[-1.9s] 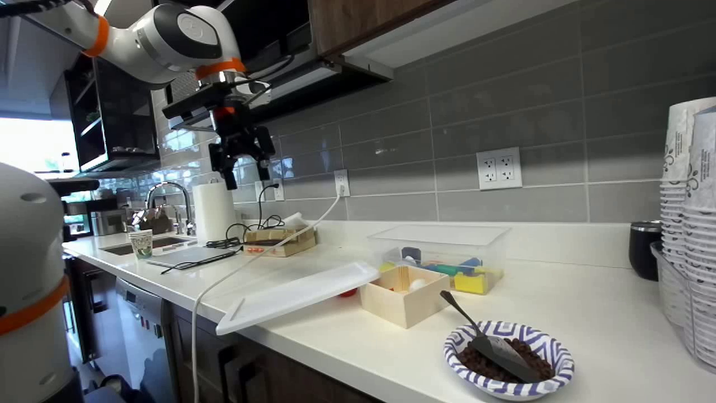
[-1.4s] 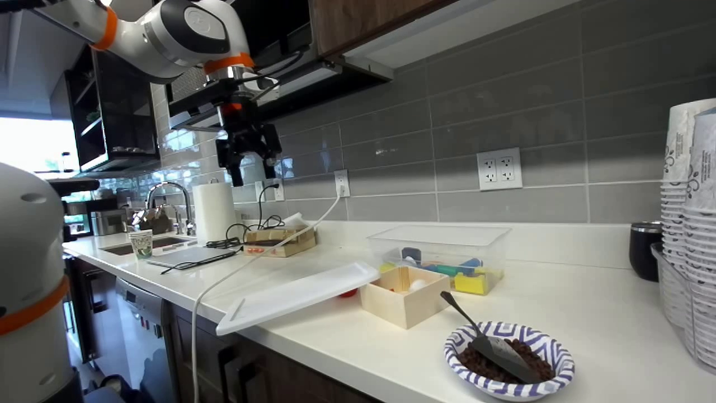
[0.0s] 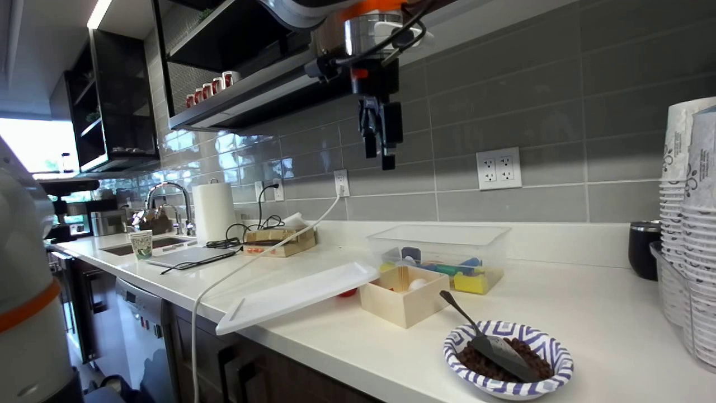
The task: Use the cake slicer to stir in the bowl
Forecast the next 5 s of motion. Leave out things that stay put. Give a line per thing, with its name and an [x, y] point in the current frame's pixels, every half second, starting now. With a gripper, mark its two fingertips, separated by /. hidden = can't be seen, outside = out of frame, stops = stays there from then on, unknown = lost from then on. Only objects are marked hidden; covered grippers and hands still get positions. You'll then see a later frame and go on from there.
metal cake slicer: [493, 344] [493, 344] [493, 344] [493, 344] [493, 344] [493, 344] [497, 336] [508, 318] [509, 288] [484, 242] [451, 209]
blue-patterned paper bowl of coffee beans: [508, 359] [508, 359] [508, 359] [508, 359] [508, 359] [508, 359] [509, 356] [511, 346] stops
gripper: [389, 170]/[372, 159] [418, 207]/[413, 191] [428, 241]/[431, 220] [440, 279]/[448, 253] [442, 313]/[454, 285] [443, 319]/[455, 290] [448, 319]/[454, 305] [452, 316]/[453, 312] [453, 302]/[453, 301] [439, 257]/[439, 256] [389, 207]/[389, 206]

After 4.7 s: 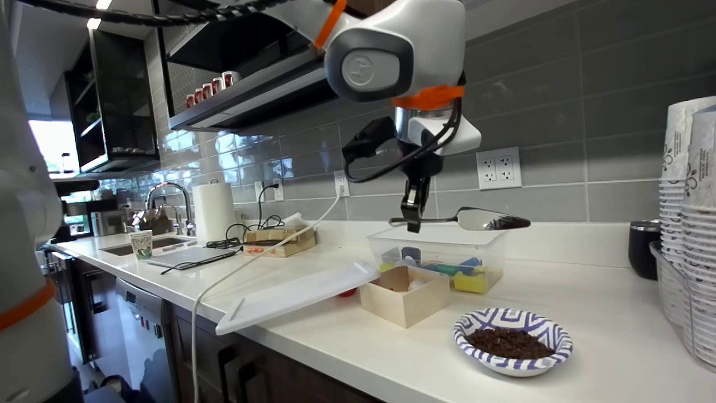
metal cake slicer: [468, 219] [437, 201] [432, 218] [443, 242] [455, 274] [465, 307] [464, 297] [462, 293] [456, 305] [457, 296] [457, 288]
gripper: [413, 232]/[414, 231] [376, 197]/[377, 196] [375, 205]/[376, 204] [393, 224]/[393, 222] [405, 246]/[406, 245] [407, 265]/[408, 264] [414, 261]/[415, 260] [409, 254]/[410, 253] [404, 264]/[406, 263] [430, 265]/[431, 264] [417, 242]/[418, 240]

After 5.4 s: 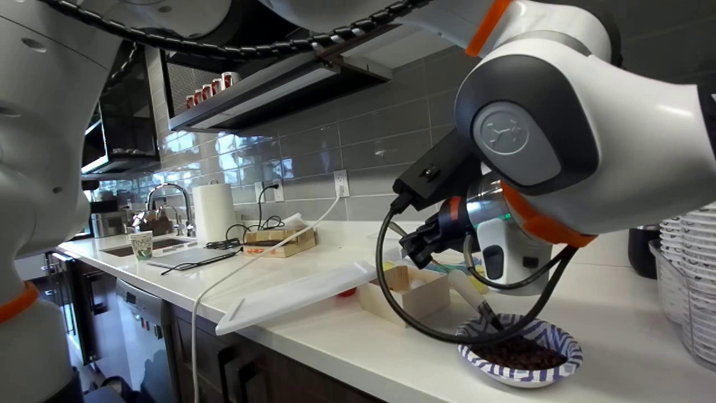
metal cake slicer: [458, 281] [470, 301] [482, 321] [478, 309] [482, 308] [490, 310] [497, 312] [495, 307] [478, 310] [470, 308] [465, 306]
blue-patterned paper bowl of coffee beans: [519, 349] [524, 357] [530, 365] [533, 365] [533, 361] [532, 356] stops
gripper: [402, 247]/[403, 245] [392, 265]/[393, 264] [418, 287]/[419, 285] [422, 282]/[423, 281] [402, 268]/[403, 267] [400, 273]/[401, 272] [426, 284]/[427, 283] [423, 277]/[423, 276] [409, 282]/[410, 280] [403, 276]/[404, 275] [404, 277]/[405, 276]

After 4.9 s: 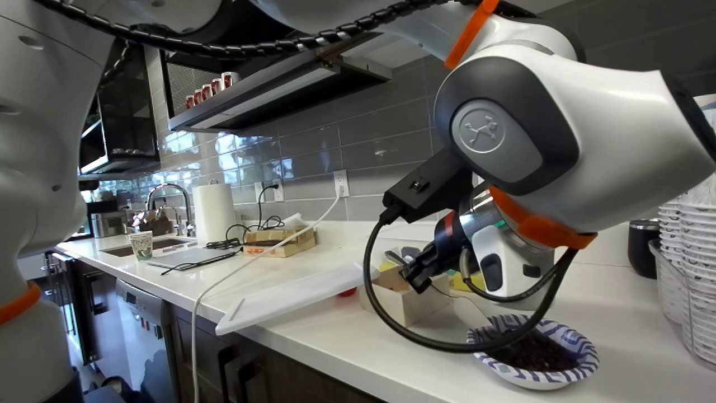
metal cake slicer: [463, 307] [472, 305] [472, 306] [470, 297] [468, 302] [465, 308] [463, 313] [466, 310] [468, 307] [470, 309] [492, 325]
gripper: [402, 277]/[403, 276] [417, 281]/[418, 280] [415, 283]/[416, 282] [412, 274]/[413, 273] [397, 264]/[398, 262] [394, 264]/[395, 263] [405, 280]/[407, 279] [416, 275]/[417, 274] [409, 271]/[410, 270] [402, 266]/[403, 265] [432, 296]/[433, 295]

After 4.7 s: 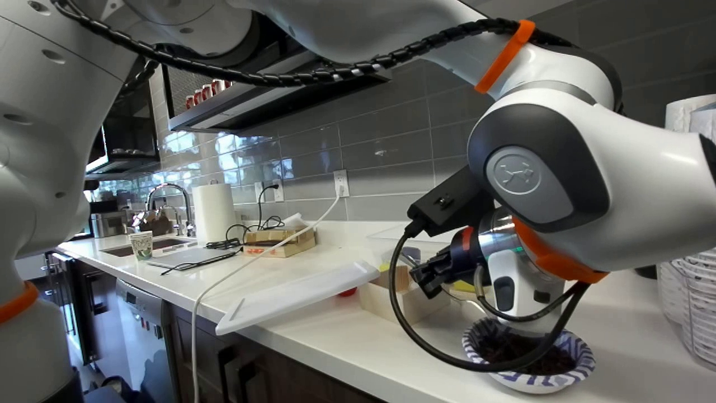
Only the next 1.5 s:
metal cake slicer: [474, 315] [508, 333] [506, 326] [500, 318]
blue-patterned paper bowl of coffee beans: [528, 354] [551, 361] [545, 351] [538, 342]
gripper: [411, 277]/[413, 276] [444, 305]/[445, 304] [441, 298]/[442, 297] [436, 292]/[437, 291]

